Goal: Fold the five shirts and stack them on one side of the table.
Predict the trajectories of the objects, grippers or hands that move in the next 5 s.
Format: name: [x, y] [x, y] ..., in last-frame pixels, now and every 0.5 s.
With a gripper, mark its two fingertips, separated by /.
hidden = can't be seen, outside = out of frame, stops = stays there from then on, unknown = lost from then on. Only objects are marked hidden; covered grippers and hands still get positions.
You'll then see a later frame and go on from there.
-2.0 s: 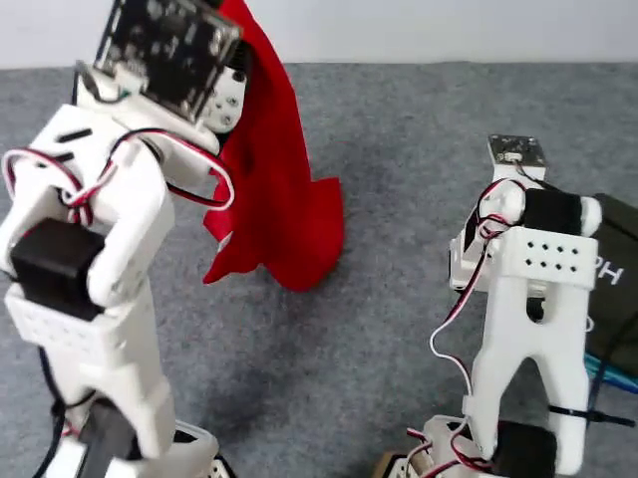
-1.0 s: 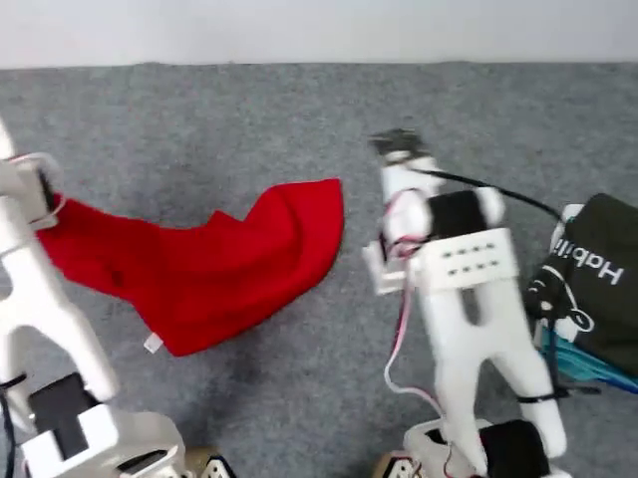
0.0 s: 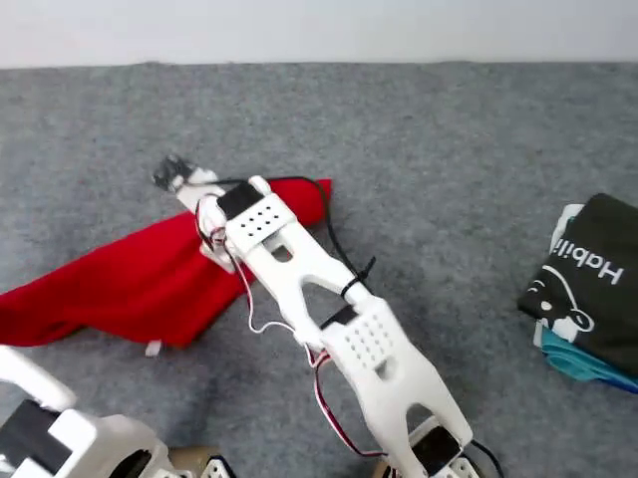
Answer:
red T-shirt: [161, 272] [146, 262] [146, 262] [146, 262] [146, 262] [146, 261] [147, 261] stops
right gripper: [218, 254]/[238, 238] [198, 212]/[214, 198] [197, 244]/[215, 229] [191, 290]/[210, 273] [178, 316]/[197, 299] [184, 310]/[200, 296] [190, 304]/[203, 293] [192, 303]/[204, 292] [199, 303]/[213, 290] [231, 283]/[244, 272] [218, 295]/[238, 279]

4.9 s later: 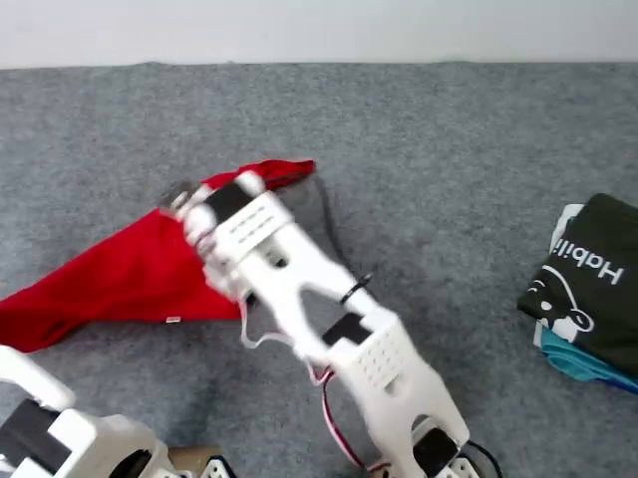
red T-shirt: [152, 262] [152, 262] [152, 262] [152, 263] [153, 265] [155, 251] [224, 204] [259, 195] [282, 230] [281, 281] [264, 324]
left gripper: outside outside outside outside outside [0, 311]/[5, 302] [30, 181]/[43, 180] [17, 120]/[29, 123] [0, 170]/[7, 174] [36, 204]/[46, 209] [100, 195]/[116, 202]
right gripper: [224, 287]/[244, 271] [194, 329]/[214, 311] [206, 318]/[224, 302] [207, 317]/[220, 305] [207, 317]/[215, 308] [244, 219]/[254, 211] [353, 149]/[366, 141] [465, 114]/[480, 107] [556, 151]/[574, 145] [521, 211]/[537, 204] [426, 250]/[438, 242]

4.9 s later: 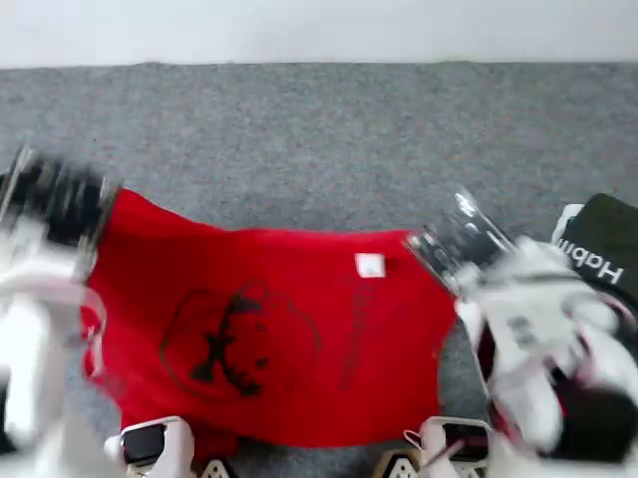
red T-shirt: [263, 325] [267, 321] [268, 265] [269, 224] [266, 245] [264, 266] [262, 284] [260, 289] [258, 295] stops
left gripper: [85, 199]/[102, 206] [159, 179]/[172, 187] [163, 115]/[176, 122] [165, 77]/[177, 84] [159, 150]/[170, 157] [153, 223]/[164, 229] [145, 289]/[156, 294] [134, 323]/[144, 328] [123, 356]/[133, 362] [107, 343]/[127, 348] [113, 292]/[139, 295]
right gripper: [435, 253]/[447, 245] [393, 239]/[403, 231] [402, 165]/[411, 157] [409, 116]/[418, 109] [408, 168]/[417, 162] [408, 220]/[417, 214] [408, 267]/[417, 261] [408, 295]/[417, 289] [409, 323]/[418, 317] [404, 300]/[421, 291] [393, 268]/[414, 257]

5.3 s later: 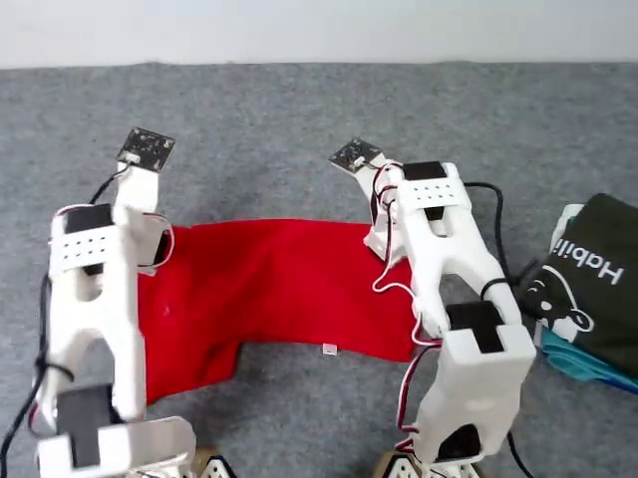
left gripper: [128, 257]/[155, 261] [124, 257]/[149, 261] [112, 240]/[137, 239] [101, 238]/[124, 233] [52, 224]/[77, 216] outside outside outside outside outside outside
right gripper: [385, 252]/[405, 240] [393, 242]/[410, 232] [397, 228]/[413, 219] [401, 229]/[416, 221] [378, 215]/[394, 206] [326, 209]/[342, 199] [204, 313]/[214, 297] [170, 400]/[176, 378] [176, 380]/[180, 370] [188, 327]/[193, 317] [204, 277]/[211, 266]

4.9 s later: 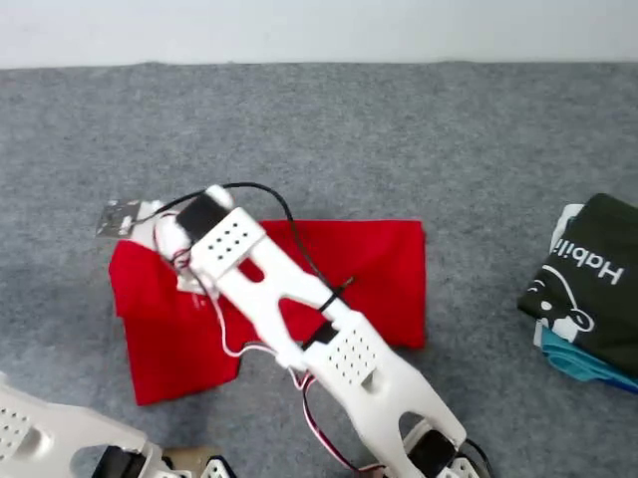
red T-shirt: [256, 295] [256, 295] [256, 295] [256, 295] [256, 295] [257, 294] [260, 290] [268, 282] stops
right gripper: [197, 285]/[203, 275] [184, 294]/[192, 279] [217, 284]/[226, 268] [197, 297]/[207, 280] [173, 381]/[183, 361] [171, 397]/[178, 377] [163, 358]/[168, 347] [186, 310]/[192, 301] [204, 273]/[214, 259] [168, 310]/[176, 292] [153, 333]/[159, 315]

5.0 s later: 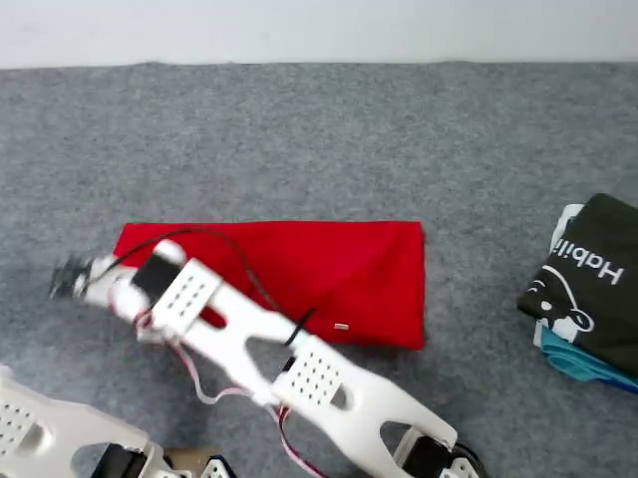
red T-shirt: [270, 280] [270, 280] [270, 280] [270, 280] [270, 280] [270, 280] [270, 280] [270, 280] [270, 280] [304, 278] [338, 276]
right gripper: [153, 333]/[159, 315] [158, 273]/[166, 258] [155, 298]/[162, 284] [152, 284]/[159, 269] [189, 240]/[200, 228] [273, 237]/[290, 228] [370, 262]/[395, 257] [379, 278]/[407, 274] [390, 280]/[403, 277] [405, 269]/[417, 265] [420, 258]/[431, 252]

